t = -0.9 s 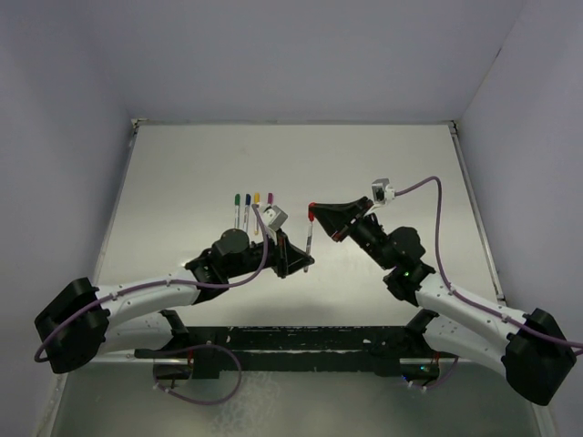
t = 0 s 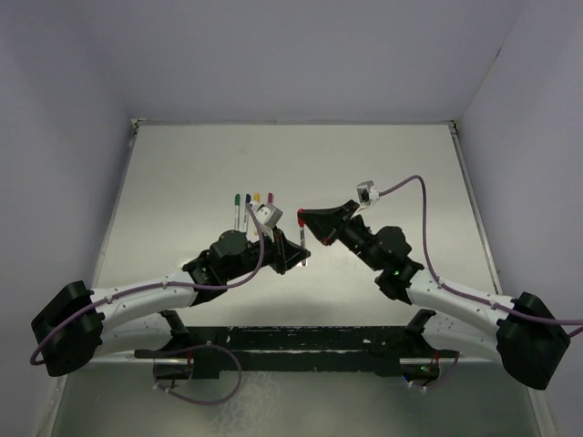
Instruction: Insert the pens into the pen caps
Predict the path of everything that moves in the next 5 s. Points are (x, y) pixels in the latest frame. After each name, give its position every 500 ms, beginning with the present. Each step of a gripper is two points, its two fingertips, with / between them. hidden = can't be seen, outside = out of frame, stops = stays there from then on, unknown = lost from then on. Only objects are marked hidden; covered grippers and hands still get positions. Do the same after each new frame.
white pen with red cap: (302, 238) (295, 238) (292, 234) (294, 225) (293, 207) (288, 211) stops
robot's left gripper: (308, 249)/(309, 249) (298, 248)/(299, 248) (296, 245)/(296, 245) (297, 236)/(298, 236) (297, 219)/(298, 219) (286, 225)/(287, 225) (284, 223)/(286, 223) (283, 223)/(287, 223) (281, 219)/(285, 219) (265, 212)/(270, 213) (224, 220)/(233, 220)
robot's right gripper: (298, 215)/(300, 214) (294, 216)/(295, 216) (289, 212)/(291, 211) (307, 208)/(320, 206) (336, 215)/(349, 215) (337, 225)/(350, 225) (335, 227)/(348, 227) (333, 228)/(346, 228) (333, 229)/(346, 229) (356, 228)/(373, 231) (395, 238)/(421, 254)

